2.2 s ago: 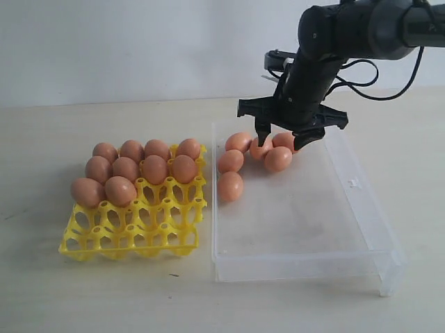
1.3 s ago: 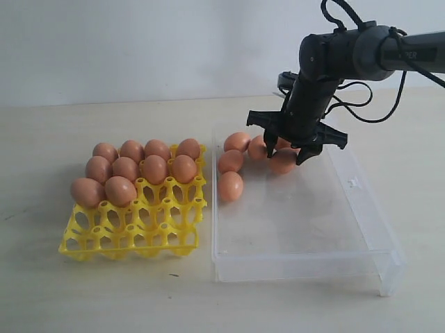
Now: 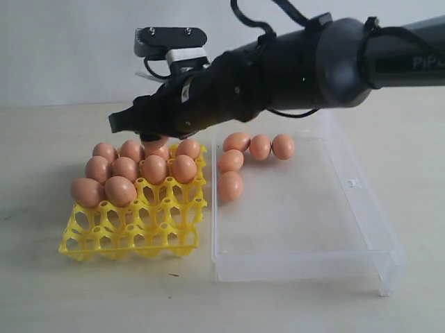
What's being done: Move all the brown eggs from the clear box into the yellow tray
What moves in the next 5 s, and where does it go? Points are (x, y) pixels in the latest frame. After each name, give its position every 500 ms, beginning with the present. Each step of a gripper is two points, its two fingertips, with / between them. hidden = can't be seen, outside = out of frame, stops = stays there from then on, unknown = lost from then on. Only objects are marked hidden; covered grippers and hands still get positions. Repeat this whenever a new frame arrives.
brown egg: (154, 137) hidden hidden hidden (152, 189) stops
brown egg: (230, 187) (230, 187) (230, 187) (230, 187) (230, 187) (230, 187) (230, 187) (231, 185) (239, 166) (245, 153) hidden
black robot gripper: (143, 139)/(169, 136) (140, 169)/(167, 166) (137, 183)/(166, 180) (135, 172)/(166, 170) (133, 162)/(167, 159) (223, 160)/(240, 158) (226, 171)/(252, 172) (220, 182)/(249, 185) (227, 165)/(255, 166) (223, 155)/(249, 154) (199, 167)/(225, 164)

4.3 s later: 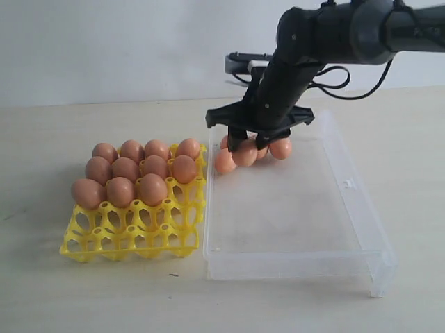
brown egg: (245, 153) hidden hidden (184, 189) stops
brown egg: (280, 146) hidden hidden hidden hidden hidden (280, 146) (281, 146) (283, 146) (286, 133) (259, 119)
black robot gripper: (232, 151)/(259, 149) (209, 162)/(234, 160) (185, 173)/(210, 171) (174, 191)/(197, 187) (173, 189)/(199, 185) (193, 174)/(224, 170) (247, 142)/(278, 142) (270, 134)/(300, 135) (272, 142)/(302, 143) (273, 135)/(301, 136) (243, 122)/(273, 121)

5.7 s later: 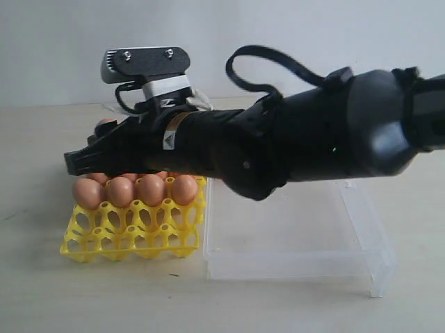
brown egg: hidden (258, 146) (258, 146) (258, 146) (258, 146) (258, 146) (258, 146) (258, 146) (258, 146) (259, 137) (251, 120)
black robot gripper: (92, 164)/(121, 162) (71, 211)/(102, 210) (70, 219)/(100, 217) (69, 222)/(100, 220) (65, 223)/(100, 221) (84, 196)/(124, 195) (145, 152)/(180, 155) (202, 147)/(235, 149) (248, 144)/(277, 146) (247, 139)/(272, 141) (238, 122)/(266, 122)

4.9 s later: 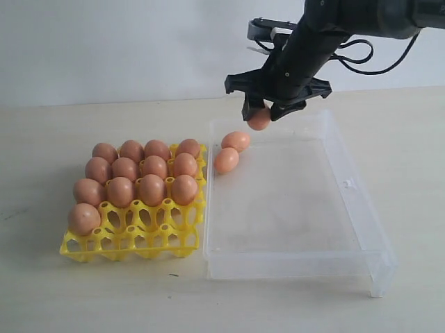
brown egg: (259, 117) hidden hidden hidden hidden hidden (116, 216) stops
black robot gripper: (245, 120)/(273, 120) (188, 151)/(217, 150) (123, 189)/(153, 188) (101, 219)/(131, 218) (100, 223)/(131, 222) (95, 220)/(135, 217) (123, 185)/(160, 184) (228, 144)/(256, 147) (213, 143)/(242, 155) (214, 146)/(241, 160) (216, 153)/(240, 166)

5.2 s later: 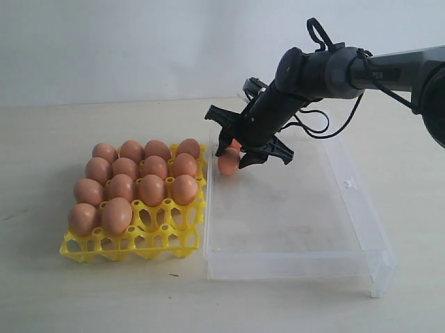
brown egg: (229, 161) (249, 135) (203, 150) hidden hidden hidden (152, 214) stops
black robot gripper: (217, 155)/(240, 168) (236, 132)/(262, 137) (192, 149)/(219, 150) (140, 186)/(169, 187) (134, 207)/(163, 209) (134, 215)/(167, 218) (135, 194)/(172, 198) (199, 136)/(220, 140) (237, 112)/(253, 125) (227, 120)/(250, 143) (227, 130)/(250, 157)

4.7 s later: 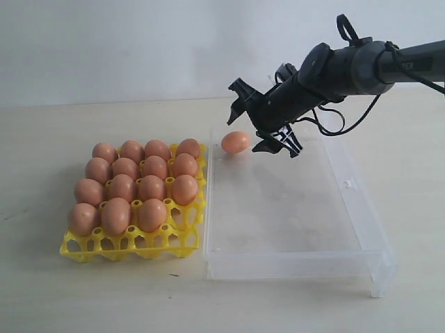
brown egg: (236, 142) (234, 142) (231, 140) (231, 140) (231, 140) (226, 141) (228, 143) stops
black robot gripper: (228, 124)/(252, 151) (230, 130)/(248, 151) (235, 130)/(243, 140) (232, 125)/(246, 142) (226, 120)/(243, 149) (224, 121)/(237, 147) (224, 125)/(241, 149) (226, 129)/(245, 153) (221, 131)/(239, 156) stops

